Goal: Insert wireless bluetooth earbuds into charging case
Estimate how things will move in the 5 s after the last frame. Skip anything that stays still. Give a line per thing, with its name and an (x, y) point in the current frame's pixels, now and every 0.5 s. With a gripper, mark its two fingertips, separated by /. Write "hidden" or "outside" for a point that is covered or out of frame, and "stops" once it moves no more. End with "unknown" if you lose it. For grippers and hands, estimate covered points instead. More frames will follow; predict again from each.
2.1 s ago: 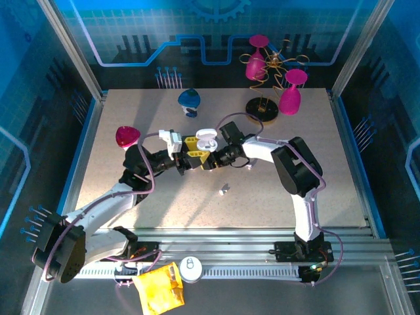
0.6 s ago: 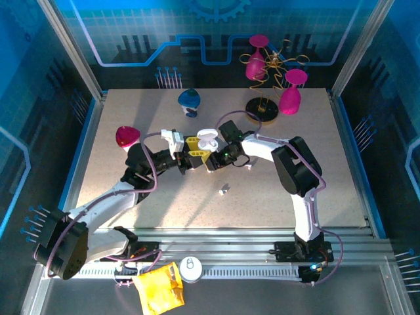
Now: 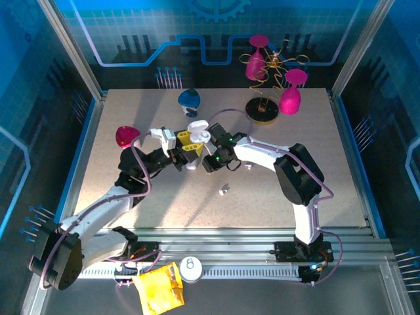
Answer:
robot's left gripper: (198, 133)/(202, 141) (195, 133)/(199, 141) (194, 133)/(198, 141) (193, 133)/(198, 140) (193, 133)/(198, 140) (193, 131)/(198, 139) (197, 132)/(202, 138) (205, 133)/(210, 140) stops
robot's right gripper: (208, 166)/(215, 163) (205, 170)/(211, 166) (207, 172)/(211, 168) (208, 170)/(211, 167) (209, 170)/(211, 168) (218, 169)/(221, 167) (237, 142)/(240, 142) (213, 134)/(216, 133) (200, 133)/(202, 132) (201, 134)/(204, 132) (201, 135)/(206, 132)

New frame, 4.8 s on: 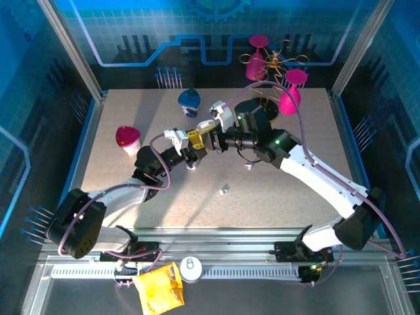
white oval charging case: (205, 131) (205, 131) (206, 131) (209, 139) (209, 141) (209, 138) (208, 134) (216, 136) (242, 141) (272, 153) hidden
robot's left gripper: (206, 132)/(211, 139) (206, 132)/(211, 139) (206, 132)/(211, 139) (208, 139)/(212, 147) (207, 138)/(212, 146) (208, 132)/(212, 140) (207, 130)/(212, 138) (204, 127)/(216, 149) (206, 140)/(217, 164) (222, 152)/(231, 175) (223, 148)/(233, 171)
robot's right gripper: (202, 135)/(205, 132) (200, 136)/(208, 132) (207, 131)/(219, 125) (210, 123)/(221, 119) (219, 135)/(233, 131) (216, 133)/(221, 139) (213, 133)/(214, 135) (219, 137)/(220, 140) (248, 141)/(250, 143) (279, 154)/(281, 157) (283, 159)/(287, 163)

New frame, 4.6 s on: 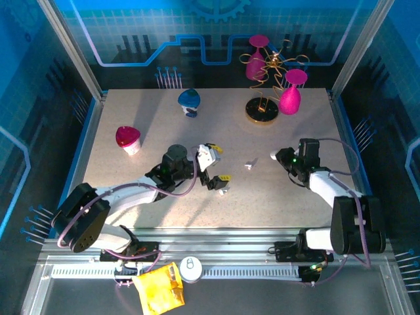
white oblong charging case: hidden hidden (192, 163) hidden hidden hidden hidden (215, 150) (226, 154) (226, 154) (228, 150)
robot's left gripper: (224, 151)/(232, 175) (221, 146)/(232, 168) (190, 139)/(209, 150) (180, 153)/(200, 156) (183, 162)/(198, 165) (186, 163)/(197, 166) (189, 162)/(198, 164) (208, 149)/(214, 155) (224, 150)/(227, 159) (222, 146)/(230, 164) (222, 147)/(230, 169)
robot's right gripper: (280, 155)/(283, 158) (284, 159)/(289, 166) (281, 151)/(296, 162) (255, 149)/(274, 153) (254, 149)/(273, 153) (255, 149)/(274, 153) (253, 148)/(272, 151) (241, 140)/(255, 142) (228, 150)/(238, 151) (230, 151)/(232, 151) (232, 148)/(233, 146)

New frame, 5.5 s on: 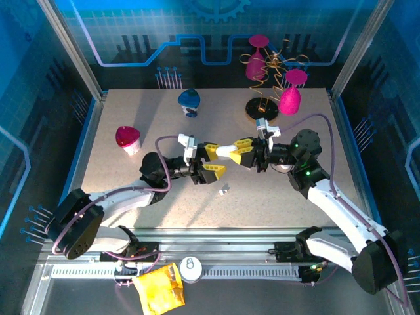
white oblong charging case: (226, 152) (226, 152) (226, 154) (223, 153) stops
white stemmed earbud: (249, 165) (249, 165) hidden hidden hidden (249, 165) (249, 165) (249, 165) hidden hidden (238, 160)
robot's left gripper: (226, 151)/(226, 167) (225, 153)/(225, 163) (225, 153)/(225, 158) (225, 154)/(226, 159) (224, 156)/(224, 161) (216, 153)/(217, 158) stops
robot's right gripper: (231, 150)/(231, 147) (231, 150)/(231, 148) (230, 152)/(230, 150) (230, 150)/(234, 140) (231, 145)/(238, 133) (246, 134)/(263, 129) (252, 158)/(264, 162) (253, 166)/(261, 169) (249, 164)/(254, 166) (248, 164)/(251, 165) (240, 156)/(243, 155)

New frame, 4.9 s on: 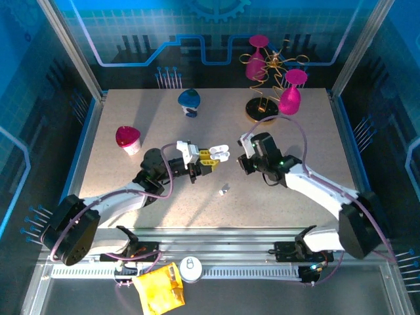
white stemmed earbud: (238, 160) hidden hidden hidden hidden hidden (214, 155) (211, 156) (209, 157) (209, 159) (210, 160)
robot's right gripper: (243, 158)/(245, 156) (234, 153)/(236, 150) (226, 150)/(228, 148) (218, 151)/(219, 149) (217, 153)/(218, 150) (215, 156)/(220, 146) (227, 147)/(238, 135) (242, 141)/(256, 138) (229, 170)/(240, 169) (213, 182)/(222, 180) (216, 189)/(224, 187)

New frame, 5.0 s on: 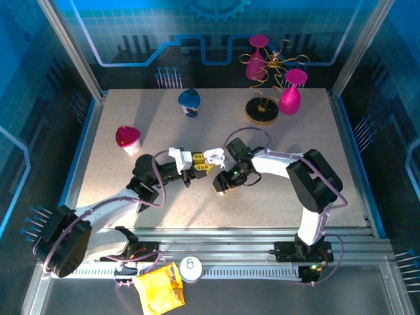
white stemmed earbud: (223, 191) (221, 197) (221, 197) (221, 197) (221, 197) (221, 197) (223, 197) (231, 189) (242, 176) hidden hidden
robot's left gripper: (213, 158)/(214, 163) (213, 158)/(214, 163) (213, 158)/(215, 163) (205, 147)/(207, 152) (210, 156)/(211, 161) (209, 156)/(210, 162) (209, 157)/(210, 162) (208, 155)/(209, 160) (210, 154)/(212, 159) (215, 150)/(217, 154) (216, 152)/(218, 155)
robot's right gripper: (216, 189)/(224, 187) (218, 195)/(226, 193) (216, 193)/(223, 191) (220, 189)/(223, 188) (216, 194)/(224, 192) (218, 196)/(225, 194) (220, 196)/(224, 194) (229, 190)/(233, 189) (244, 161)/(248, 160) (239, 148)/(244, 147) (226, 144)/(230, 142)

